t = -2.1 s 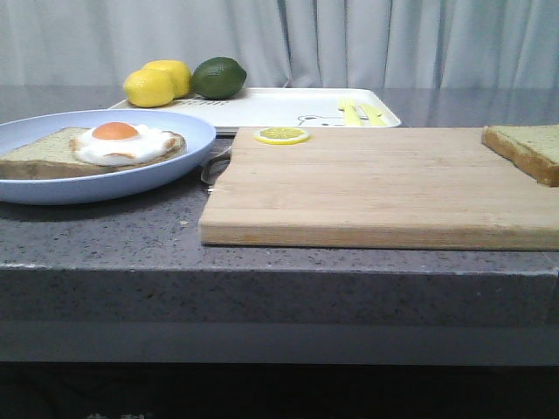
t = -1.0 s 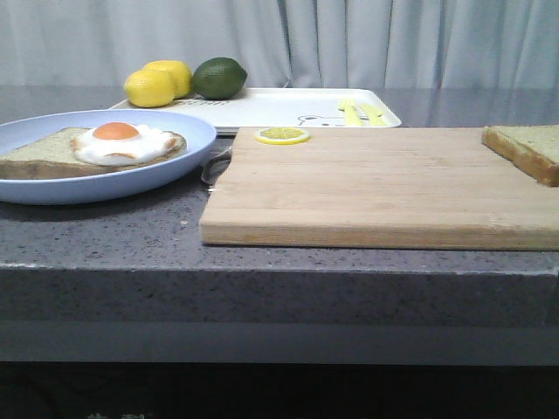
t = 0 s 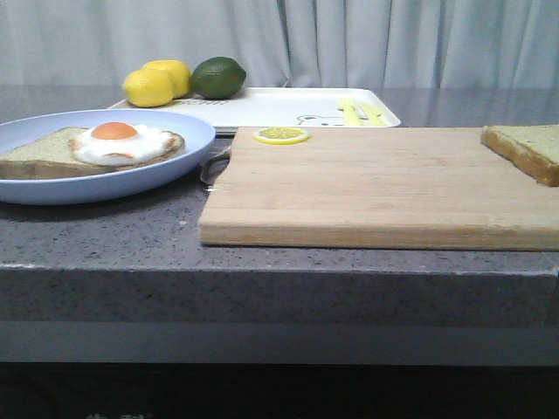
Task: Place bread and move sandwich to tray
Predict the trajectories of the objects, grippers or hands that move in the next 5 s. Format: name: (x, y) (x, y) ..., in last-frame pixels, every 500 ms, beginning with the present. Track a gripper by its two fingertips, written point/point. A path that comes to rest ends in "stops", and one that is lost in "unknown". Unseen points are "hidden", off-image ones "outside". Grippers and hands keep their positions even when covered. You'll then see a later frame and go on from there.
plain bread slice: (542, 152) (542, 152) (542, 152) (542, 152) (542, 152) (542, 152) hidden hidden hidden (77, 90) (83, 102)
robot's right gripper: outside outside outside outside outside outside outside outside outside (167, 54)/(172, 66) (165, 62)/(173, 76)

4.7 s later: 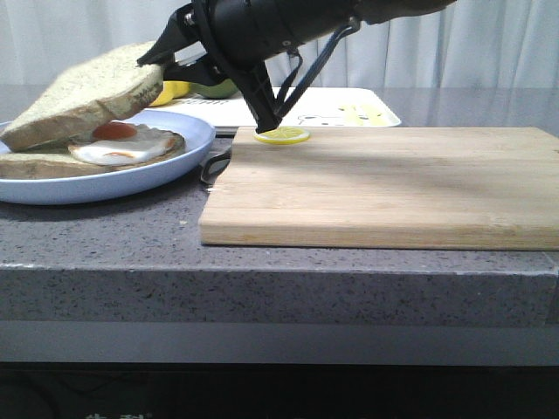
plain bread slice: (84, 96) (82, 107) (81, 117) (87, 122) (91, 123) (91, 123) (91, 123) (91, 123) (91, 123) (84, 123) (80, 114)
light blue plate: (87, 158) (87, 158) (87, 158) (87, 158) (87, 158) (87, 158) (87, 158) (87, 158) (87, 158) (81, 158) (74, 148)
bread slice with fried egg: (92, 153) (92, 153) (92, 153) (92, 153) (92, 153) (92, 153) (92, 153) (92, 153) (92, 153) (85, 153) (78, 146)
robot's right gripper: (172, 58)/(177, 69) (163, 63)/(176, 84) (170, 50)/(191, 86) (234, 84)/(260, 116) outside outside outside outside stops

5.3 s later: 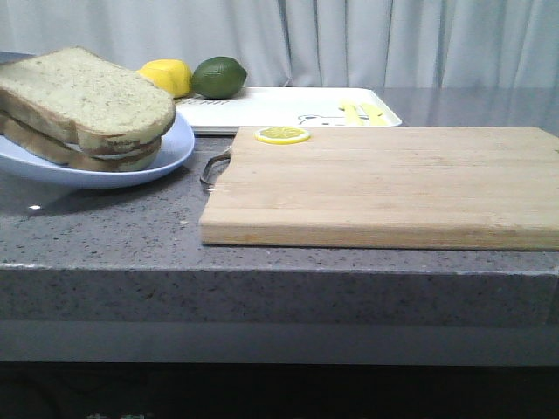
plain bread slice: (80, 100) (163, 30) (235, 60) (244, 74) (250, 80) stops
light blue plate: (70, 133) (152, 56) (227, 82) (238, 94) (244, 104) stops
bread slice with fried egg: (75, 135) (155, 58) (229, 85) (240, 97) (248, 99) stops
robot's left gripper: outside (75, 16)/(78, 15) (156, 67)/(157, 66) (166, 79)/(170, 76) (157, 64)/(177, 45) (164, 19)/(164, 19) outside (24, 1)/(24, 1) outside outside outside

